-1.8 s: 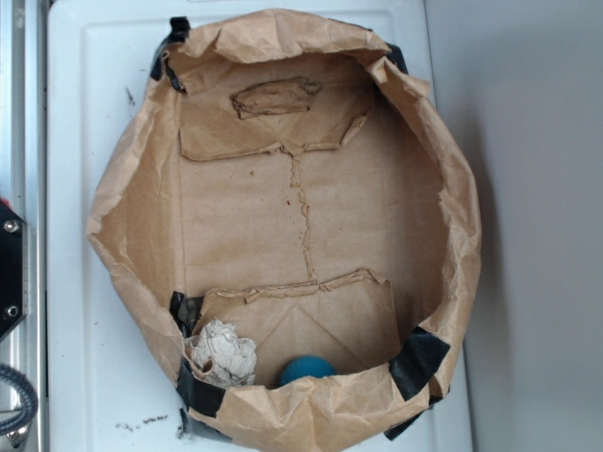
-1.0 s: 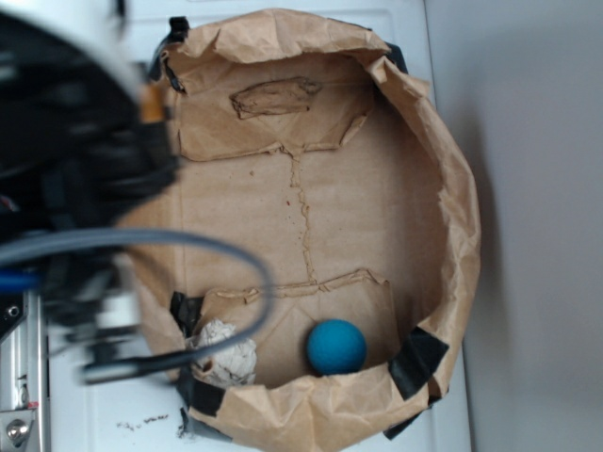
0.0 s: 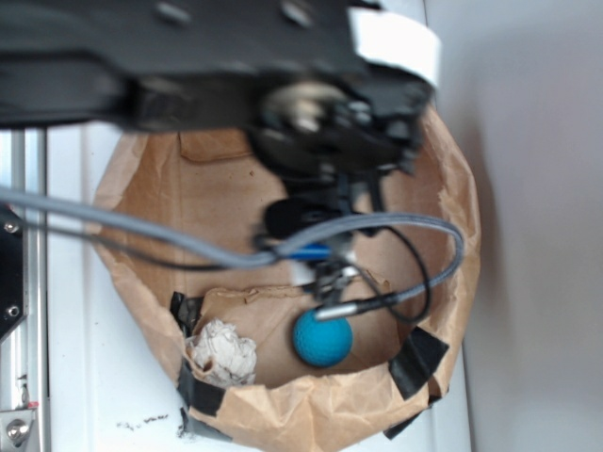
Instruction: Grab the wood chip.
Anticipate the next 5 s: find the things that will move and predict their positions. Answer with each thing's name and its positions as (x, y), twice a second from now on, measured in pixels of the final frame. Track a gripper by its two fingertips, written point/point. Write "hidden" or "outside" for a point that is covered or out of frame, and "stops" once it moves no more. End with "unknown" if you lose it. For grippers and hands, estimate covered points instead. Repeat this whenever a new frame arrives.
crumpled white paper: (223, 355) (224, 357) (229, 363) (251, 369) (246, 371) (239, 365) (236, 361) (236, 361) (236, 363) stops
robot's right gripper: (306, 189)/(318, 296) (291, 159)/(300, 251) (270, 87)/(287, 183) (298, 58)/(319, 148) (314, 91)/(322, 177) (297, 110)/(302, 199) (294, 102)/(297, 194) (304, 103)/(306, 190) (315, 97)/(316, 179) (315, 96)/(315, 178) (303, 76)/(309, 157)

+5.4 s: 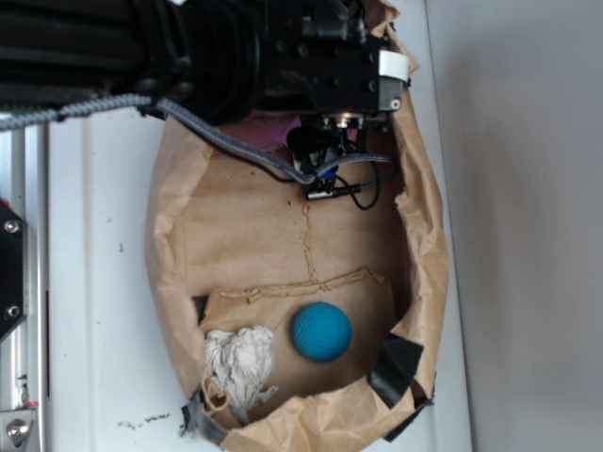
brown wood chip: hidden (274, 105) (272, 112) (269, 114) (255, 115) (242, 113) (242, 115) hidden hidden hidden hidden
robot's right gripper: (308, 70)/(315, 150) (313, 74)/(318, 152) (326, 98)/(328, 137) (329, 108)/(329, 130) (298, 116)/(297, 146) (307, 84)/(294, 156) (258, 89)/(242, 168) (266, 71)/(244, 149) (265, 77)/(245, 151) (257, 93)/(244, 148) (262, 80)/(243, 157)

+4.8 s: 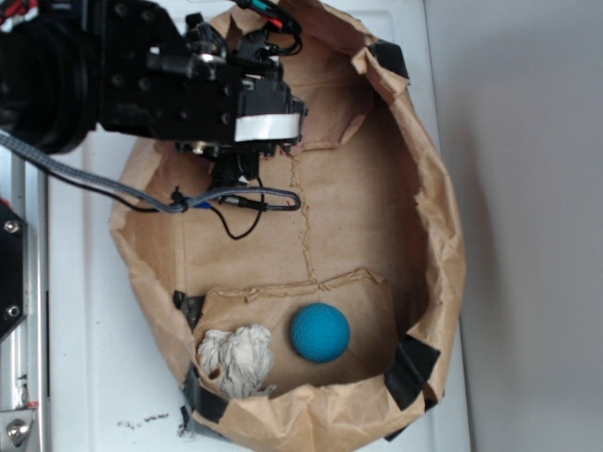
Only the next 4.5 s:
robot's right gripper: (262, 82)/(243, 156) (262, 81)/(243, 158) (264, 100)/(238, 178) (257, 103)/(230, 181) (263, 102)/(238, 177) (274, 96)/(250, 169) (274, 108)/(255, 165) (270, 118)/(255, 160) (271, 121)/(257, 164) (260, 127)/(243, 180)

